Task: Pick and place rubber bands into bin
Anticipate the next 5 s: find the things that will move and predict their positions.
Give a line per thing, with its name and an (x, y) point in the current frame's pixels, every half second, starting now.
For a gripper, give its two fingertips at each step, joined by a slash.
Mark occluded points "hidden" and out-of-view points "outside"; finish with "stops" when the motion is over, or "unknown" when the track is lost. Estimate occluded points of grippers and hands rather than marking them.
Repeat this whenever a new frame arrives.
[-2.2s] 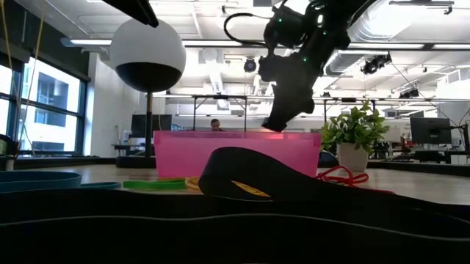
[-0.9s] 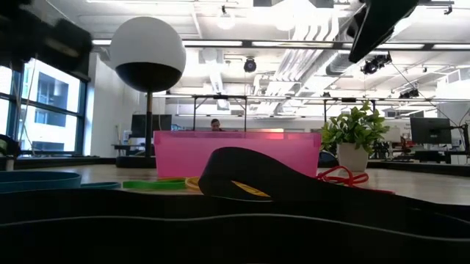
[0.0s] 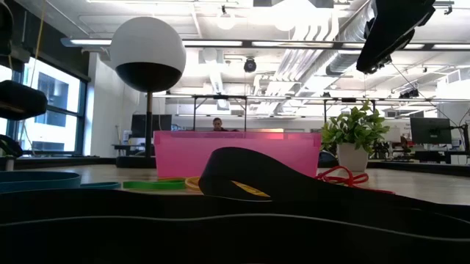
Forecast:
dark rubber band: hidden hidden hidden hidden hidden hidden hidden hidden (126, 69) (195, 91) hidden
robot's left gripper: outside outside outside outside outside outside outside outside (131, 39)/(131, 39) (214, 64)/(214, 64) (207, 128)/(207, 128)
robot's right gripper: (362, 63)/(360, 70) (356, 61)/(355, 67) (356, 61)/(355, 67) (361, 74)/(360, 79) (362, 74)/(360, 79) (361, 73)/(360, 78) (360, 73)/(359, 78) (358, 72)/(357, 77) (355, 68)/(354, 74) (335, 58)/(337, 64) (327, 52)/(331, 59)

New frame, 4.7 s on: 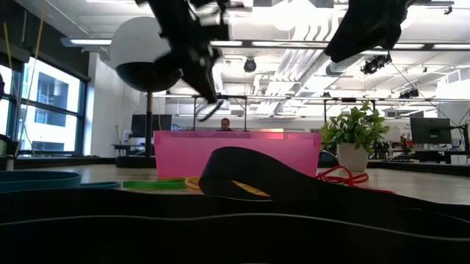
wide blue rubber band: (31, 181) (31, 181) (31, 181) (31, 181) (31, 181) (31, 181) (31, 181) (39, 165) (49, 146) (155, 99) hidden
robot's left gripper: (214, 95)/(214, 95) (209, 129)/(207, 130) (211, 112)/(204, 114) (176, 36)/(157, 30) (93, 62)/(52, 51) (70, 102)/(23, 94) (62, 155)/(9, 153) (36, 173)/(29, 173) (68, 125)/(67, 125) (199, 55)/(198, 55) (243, 39)/(243, 39)
robot's right gripper: (329, 53)/(332, 60) (326, 51)/(330, 58) (325, 51)/(329, 58) (331, 57)/(334, 62) stops

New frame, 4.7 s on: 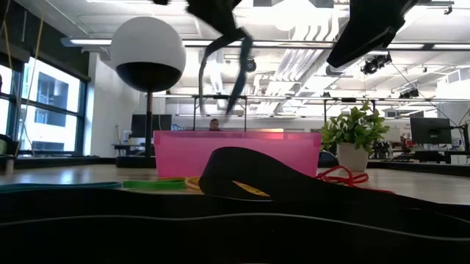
thin red rubber band: (342, 177) (342, 177) (342, 177) (342, 177) (342, 177) (342, 177) (342, 177) (342, 177) (342, 177) (343, 177) (350, 134)
red rubber band: (358, 187) (358, 187) (358, 187) (358, 187) (358, 187) (358, 187) (358, 187) (358, 187) (358, 187) (358, 187) (365, 159)
robot's left gripper: (236, 31)/(236, 30) (240, 57)/(240, 57) (212, 119)/(211, 119) (214, 124)/(212, 125) (222, 107)/(213, 107) (218, 5)/outside outside outside stops
robot's right gripper: (331, 61)/(333, 65) (328, 60)/(332, 64) (326, 58)/(331, 63) (322, 54)/(327, 60) (337, 58)/(338, 66) (380, 142)/(369, 142) (367, 165)/(358, 161) (369, 184)/(356, 177) (361, 190)/(351, 185) (364, 191)/(364, 191) (374, 134)/(374, 134)

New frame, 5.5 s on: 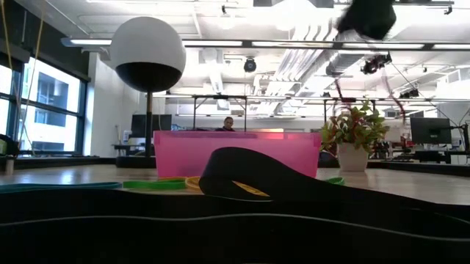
thin red rubber band: (360, 79) (328, 77) (296, 75) (273, 109) (270, 126) (275, 133) hidden hidden hidden hidden hidden
red rubber band: (373, 123) (369, 151) (366, 179) (365, 184) stops
robot's right gripper: (339, 31)/(339, 31) outside (289, 26)/(289, 26) (264, 87)/(264, 87) (261, 101)/(261, 101) (272, 126)/(273, 127) (270, 125)/(272, 129) (270, 113)/(273, 121) (329, 79)/(324, 89) (366, 127)/(359, 131) (350, 112)/(341, 121)

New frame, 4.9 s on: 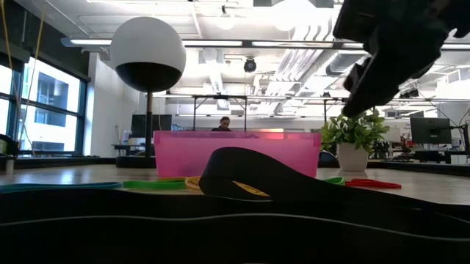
small green rubber band: (325, 183) (325, 183) (325, 183) (325, 166) (324, 149) (308, 104) (278, 78) (268, 81) hidden hidden hidden
robot's right gripper: (352, 108)/(344, 117) (333, 160)/(324, 163) (333, 191)/(327, 191) (354, 201)/(354, 201) (344, 165)/(344, 165) (306, 75)/(306, 75) (270, 60)/(270, 60) (248, 76)/(248, 76) (224, 110)/(224, 110) (201, 121)/(201, 121) (211, 135)/(211, 135)

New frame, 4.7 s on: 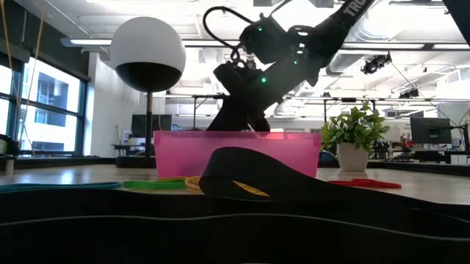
green rubber band: (155, 185) (155, 185) (155, 185) (155, 185) (155, 185) (155, 185) (155, 185) (155, 185) (156, 184) (160, 167) (180, 98)
robot's left gripper: outside outside outside outside (103, 26)/(62, 10) (125, 84)/(82, 82) (139, 141)/(99, 145) (135, 171)/(94, 175) (137, 172)/(124, 172) (133, 162)/(132, 162) (169, 40)/(169, 40)
robot's right gripper: (207, 131)/(207, 131) (209, 134)/(214, 137) (212, 110)/(219, 120) (261, 53)/(261, 63) (334, 36)/(325, 48) (365, 18)/(354, 32) (376, 15)/(366, 30) (374, 18)/(365, 32) (373, 18)/(364, 32) (369, 19)/(361, 32) (374, 27)/(366, 39)

